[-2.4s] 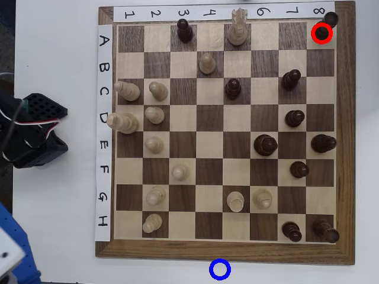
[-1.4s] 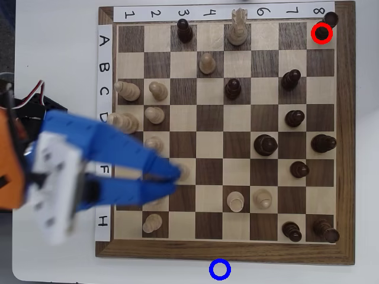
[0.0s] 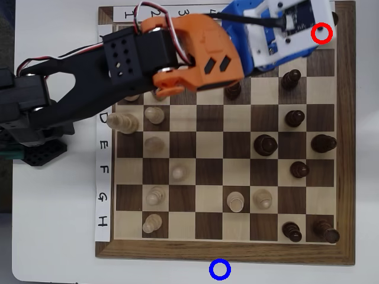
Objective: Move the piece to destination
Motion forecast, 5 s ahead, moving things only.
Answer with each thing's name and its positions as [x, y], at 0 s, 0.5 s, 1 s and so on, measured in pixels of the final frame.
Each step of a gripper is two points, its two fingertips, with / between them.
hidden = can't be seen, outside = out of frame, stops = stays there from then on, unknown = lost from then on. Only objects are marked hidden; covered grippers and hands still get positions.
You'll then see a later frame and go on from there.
gripper: [326, 17]/[327, 19] outside/[342, 2] [345, 12]/[346, 18] [347, 12]/[352, 41] outside/[340, 26] outside/[332, 28] outside/[334, 25] outside/[339, 20] outside/[340, 16] outside/[343, 6] outside/[341, 1]

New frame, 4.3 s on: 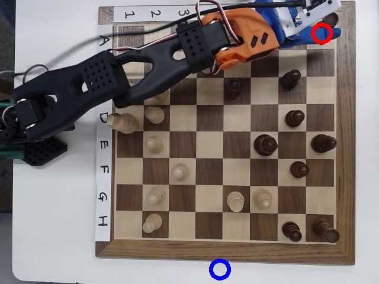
dark wooden rook: [326, 25] hidden hidden hidden hidden hidden [327, 59] [290, 155] [261, 246] hidden hidden
gripper: outside/[343, 12] outside/[342, 2] outside/[339, 3] outside outside outside [350, 16]/[352, 25] [306, 125]/[306, 134] [284, 246]/[281, 256] outside outside

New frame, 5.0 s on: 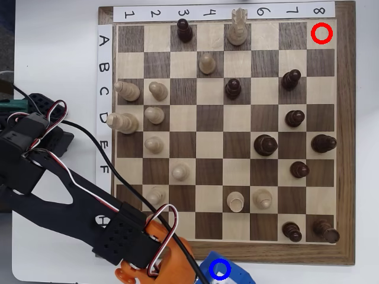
gripper: outside outside [247, 280]/outside outside outside outside outside outside outside outside outside

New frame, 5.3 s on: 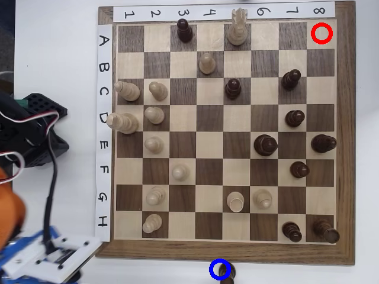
gripper: outside outside [8, 259]/[8, 260] [20, 241]/[20, 241] [21, 231]/[21, 231] stops

